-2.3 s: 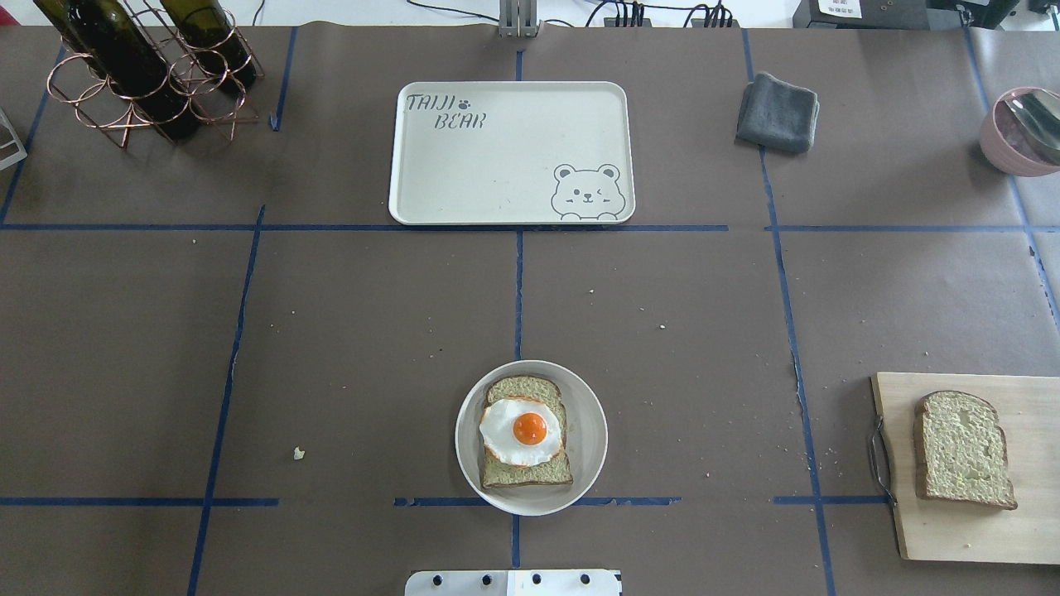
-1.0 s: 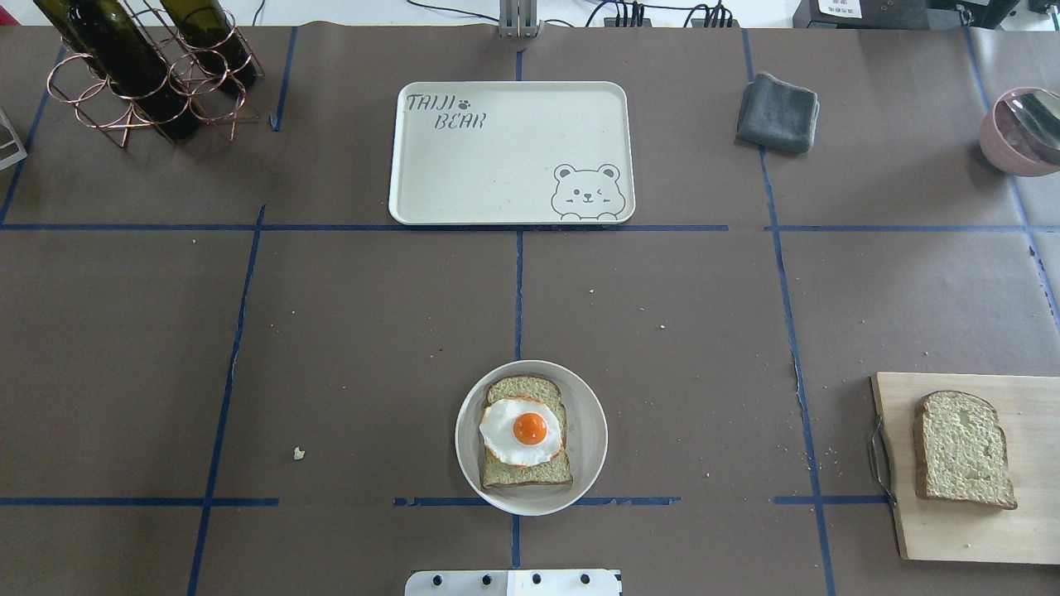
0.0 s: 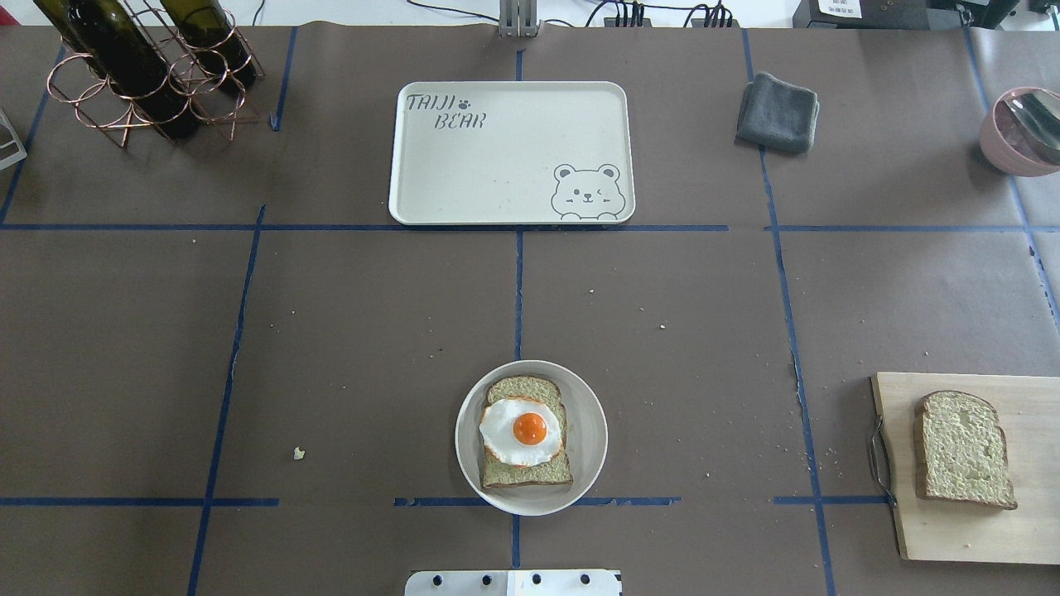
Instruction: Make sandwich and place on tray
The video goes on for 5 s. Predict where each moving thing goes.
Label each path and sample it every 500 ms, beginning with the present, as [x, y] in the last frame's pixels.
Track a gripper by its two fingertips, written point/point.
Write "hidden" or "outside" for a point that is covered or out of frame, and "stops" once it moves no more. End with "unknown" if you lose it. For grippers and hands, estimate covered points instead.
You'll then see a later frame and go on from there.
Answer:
bread slice: [964, 450] [964, 450] [964, 450] [964, 450] [964, 450] [960, 452] [952, 457] [892, 448] [735, 412] [589, 394] [513, 426]
robot's right gripper: outside [1020, 387]/outside [974, 410]/[1011, 410] [980, 427]/[1009, 426] [978, 436]/[1003, 434] [986, 438]/[994, 437] [984, 442]/[986, 441] [933, 431]/[935, 430] [795, 371]/[796, 371] [613, 375]/[615, 375] [547, 409]/[549, 409]

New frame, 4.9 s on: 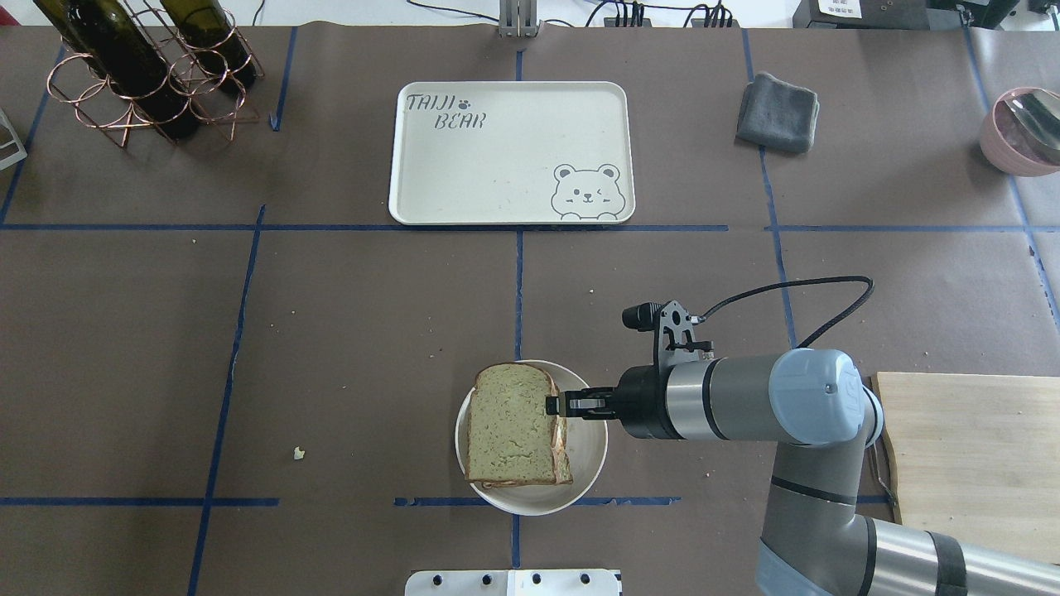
robot's left gripper: outside outside outside outside outside outside outside [118, 229]/[152, 256] [289, 313]/[338, 319] [401, 382]/[433, 379] [442, 414]/[468, 410]
robot's right gripper: [549, 406]/[551, 406] [551, 410]/[553, 410] [553, 398]/[577, 398] [598, 334]/[650, 339] [730, 258]/[788, 257] [945, 264]/[1009, 246] outside outside outside outside outside

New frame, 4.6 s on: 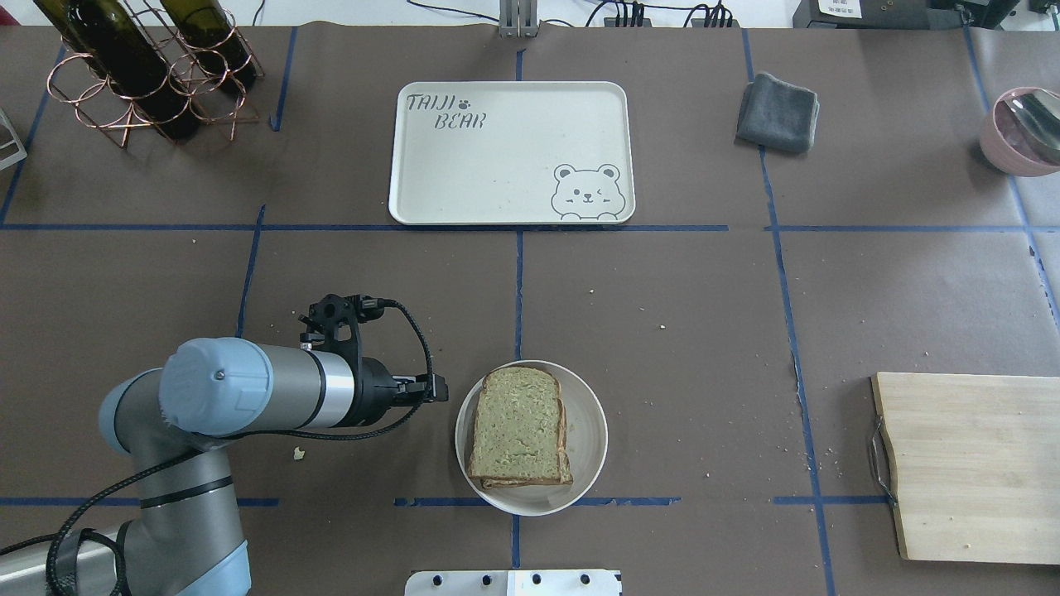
bread slice: [517, 427] [517, 427] [517, 427] [520, 423] [518, 393] [515, 307] [523, 175] [511, 146] [503, 127] stops
round white plate: [532, 437] [532, 437] [532, 437] [535, 435] [534, 407] [531, 324] [537, 197] [523, 166] [516, 145] stops
bread slice: [527, 434] [527, 434] [527, 434] [530, 432] [530, 404] [528, 323] [532, 197] [521, 167] [514, 147] stops
robot's left gripper: [419, 395]/[447, 391] [447, 419]/[471, 416] [459, 431]/[472, 430] [467, 434]/[471, 433] [468, 420]/[471, 419] [462, 328]/[465, 328] [465, 201]/[468, 200] [462, 146]/[464, 146] [453, 149]/[457, 149] [437, 121]/[466, 117] [346, 104]/[399, 105]

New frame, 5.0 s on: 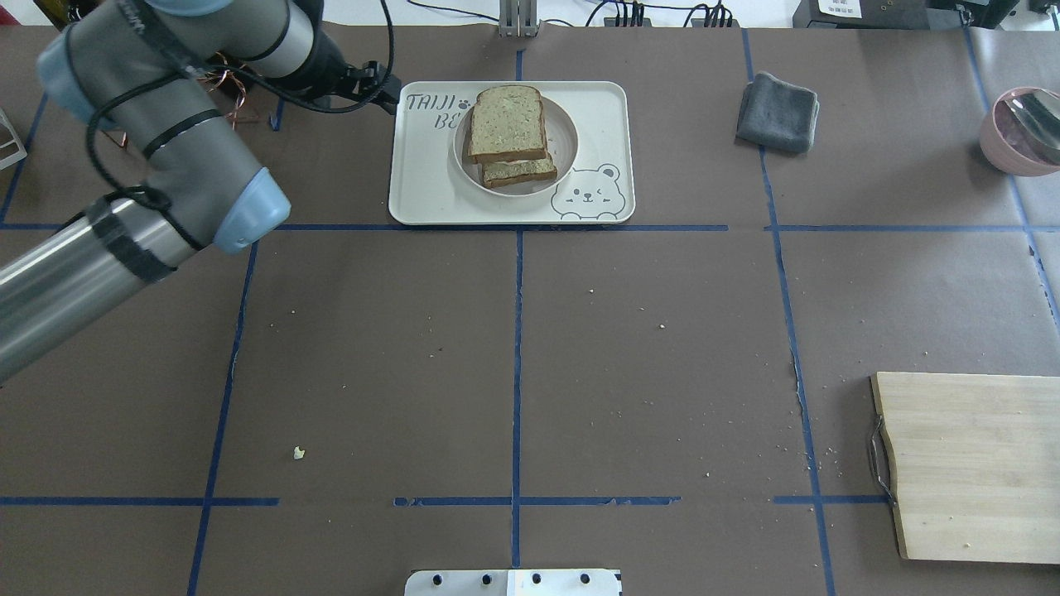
robot's left gripper: [332, 108]/[389, 110] [132, 130]/[200, 154] outside outside outside outside outside outside outside stops

